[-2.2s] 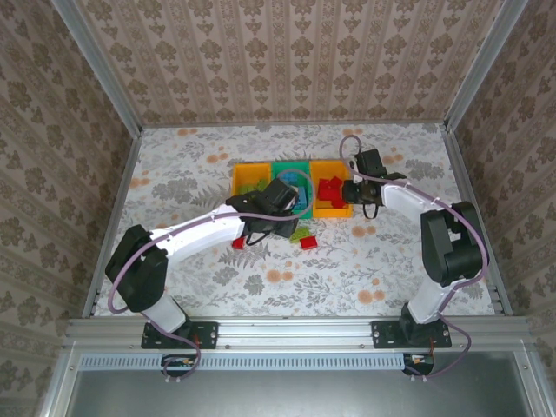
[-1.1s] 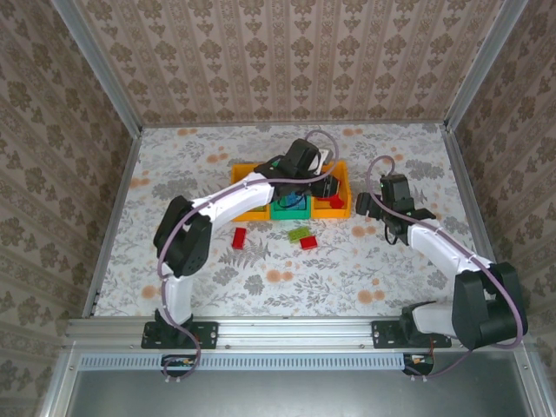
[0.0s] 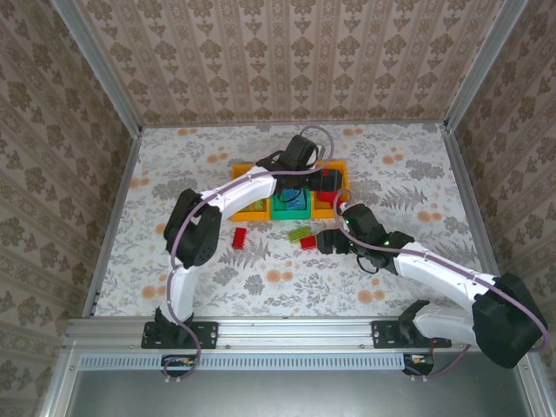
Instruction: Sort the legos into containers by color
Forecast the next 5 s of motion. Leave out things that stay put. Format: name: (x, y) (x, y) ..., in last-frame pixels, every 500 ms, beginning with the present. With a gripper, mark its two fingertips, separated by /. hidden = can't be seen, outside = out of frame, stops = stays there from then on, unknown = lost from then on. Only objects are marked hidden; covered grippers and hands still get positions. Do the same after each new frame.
short red lego brick: (308, 242) hidden hidden hidden hidden (333, 228) hidden hidden hidden hidden hidden
robot's left gripper: (311, 181)/(337, 183) (283, 186)/(312, 189) (250, 201)/(280, 201) (239, 206)/(269, 205) (238, 209)/(268, 207) (234, 220)/(264, 220) (231, 222)/(261, 221) (228, 225)/(258, 225) (221, 229)/(252, 229) (211, 243)/(242, 242) (215, 248)/(245, 248)
robot's right gripper: (321, 238)/(347, 235) (300, 250)/(325, 242) (297, 249)/(318, 241) (301, 246)/(317, 241) (316, 217)/(334, 214) (326, 195)/(343, 193) (324, 229)/(346, 229) (325, 231)/(340, 232) (334, 235)/(343, 236) (329, 215)/(338, 215) (330, 192)/(339, 192)

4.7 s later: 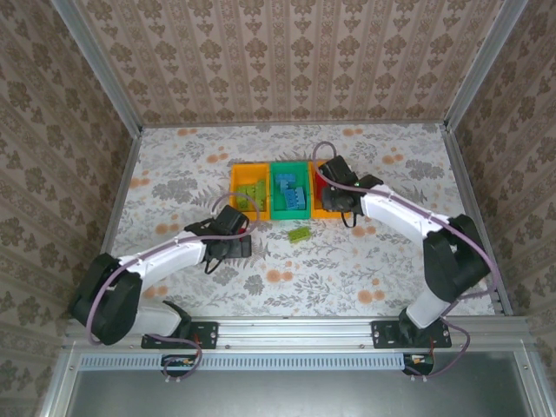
long red lego brick: (239, 238) hidden hidden hidden hidden hidden hidden hidden (330, 178) (331, 182) (331, 186)
robot's left gripper: (212, 247)/(242, 246) (217, 243)/(247, 244) (222, 241)/(245, 242) (233, 238)/(241, 239) (236, 240)/(244, 240) (264, 217)/(273, 217) (309, 190)/(318, 191) (324, 184)/(332, 186) (325, 178)/(333, 178) (315, 177)/(340, 177) (276, 179)/(303, 177)
robot's right gripper: (329, 200)/(339, 200) (327, 189)/(340, 189) (327, 188)/(349, 189) (352, 207)/(377, 210) (371, 217)/(397, 223) (369, 217)/(394, 223) (367, 223)/(391, 230) (363, 224)/(387, 231) (360, 227)/(383, 234) (358, 227)/(379, 234) (323, 236)/(345, 234)

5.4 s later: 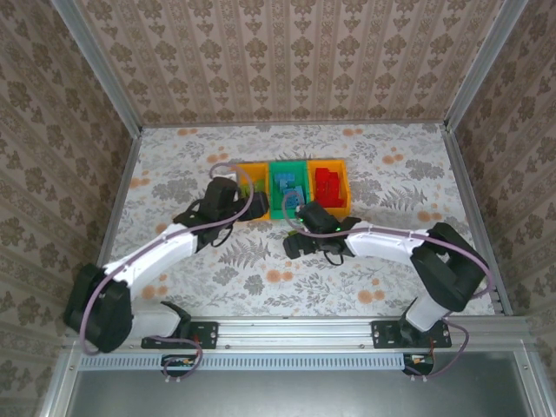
lime green lego brick: (299, 234) hidden hidden hidden (252, 187) (249, 195) stops
robot's left gripper: (234, 204)/(262, 199) (197, 225)/(224, 214) (195, 231)/(221, 219) (193, 236)/(219, 223) (195, 238)/(221, 225) (197, 238)/(223, 225) (196, 238)/(222, 226) (185, 228)/(213, 218) (179, 221)/(210, 214) (162, 208)/(195, 205) (164, 201)/(194, 199)
robot's right gripper: (291, 245)/(318, 235) (285, 242)/(309, 232) (288, 238)/(304, 231) (244, 187)/(261, 183) (243, 179)/(259, 180) (239, 178)/(260, 181) (254, 182)/(280, 180) (371, 179)/(405, 179) (378, 194)/(410, 197) (377, 190)/(407, 192) (374, 190)/(405, 191)

